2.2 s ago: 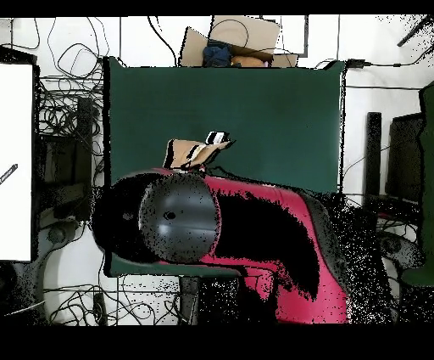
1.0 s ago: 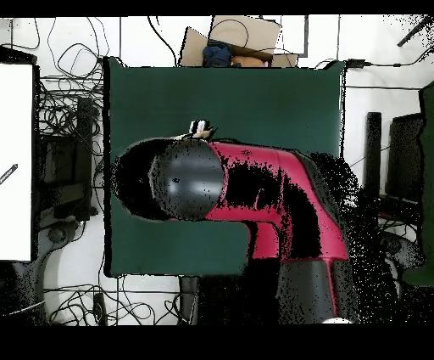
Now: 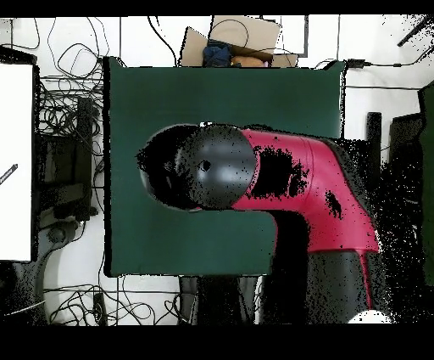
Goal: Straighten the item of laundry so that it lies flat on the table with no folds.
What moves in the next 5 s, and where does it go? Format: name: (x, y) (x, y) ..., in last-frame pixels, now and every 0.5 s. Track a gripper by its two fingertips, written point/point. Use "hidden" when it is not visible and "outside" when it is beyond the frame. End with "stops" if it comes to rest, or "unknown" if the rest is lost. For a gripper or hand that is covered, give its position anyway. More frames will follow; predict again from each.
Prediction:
tan towel: (202, 154) (221, 147) (231, 145) (232, 145) (236, 142) (236, 139) (242, 135) (245, 130) (253, 123) (267, 120) (269, 116)
gripper: (191, 171)/(191, 171) (213, 163)/(213, 163) (223, 158)/(223, 158) (227, 156)/(227, 156) (233, 152)/(233, 152) (236, 147)/(236, 147) (247, 140)/(247, 140) (253, 128)/(253, 128) (266, 118)/(266, 118) (278, 112)/(278, 112) (285, 104)/(285, 104)

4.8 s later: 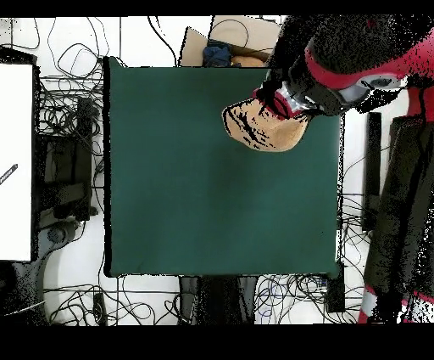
tan towel: (267, 118) (272, 114) (270, 111) (275, 106) (278, 101) (281, 97) (286, 96) (284, 98) (281, 97) (274, 100) (266, 103)
gripper: (283, 108)/(283, 108) (288, 100)/(288, 100) (284, 94)/(284, 94) (291, 88)/(291, 88) (299, 82)/(299, 82) (304, 77)/(304, 77) (309, 75)/(309, 75) (304, 77)/(304, 77) (300, 82)/(300, 82) (291, 81)/(291, 81) (280, 87)/(280, 87)

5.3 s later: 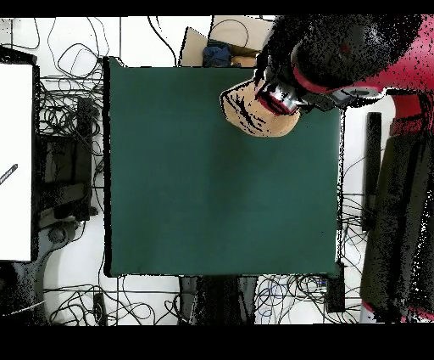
tan towel: (262, 105) (265, 113) (255, 118) (254, 123) (251, 128) (248, 132) (244, 136) (237, 140) (225, 142) (216, 145) (217, 153)
gripper: (279, 94)/(279, 94) (274, 103)/(274, 103) (275, 115)/(275, 115) (276, 125)/(276, 125) (269, 133)/(269, 133) (263, 139)/(263, 139) (257, 145)/(257, 145) (242, 148)/(242, 148) (220, 150)/(220, 150) (207, 150)/(207, 150) (206, 157)/(206, 157)

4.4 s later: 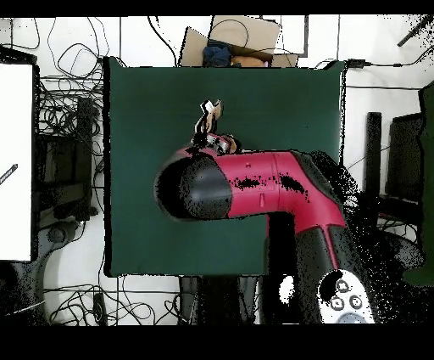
tan towel: (216, 145) (217, 152) (216, 159) (216, 166) (215, 170) (212, 174) (206, 181) (199, 188) (198, 193) (198, 195) (197, 197)
gripper: (207, 150)/(207, 150) (206, 157)/(206, 157) (205, 168)/(205, 168) (208, 183)/(208, 183) (201, 197)/(201, 197) (189, 208)/(189, 208) (181, 216)/(181, 216) (173, 227)/(173, 227) (168, 241)/(168, 241) (170, 244)/(170, 244) (172, 248)/(173, 241)

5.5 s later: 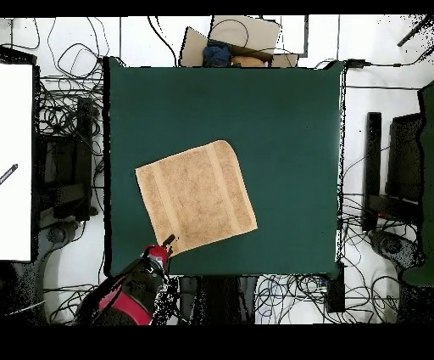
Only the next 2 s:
gripper: (172, 250)/(174, 239) (173, 250)/(175, 239) (180, 237)/(185, 227) (205, 218)/(216, 210) (218, 201)/(231, 194)

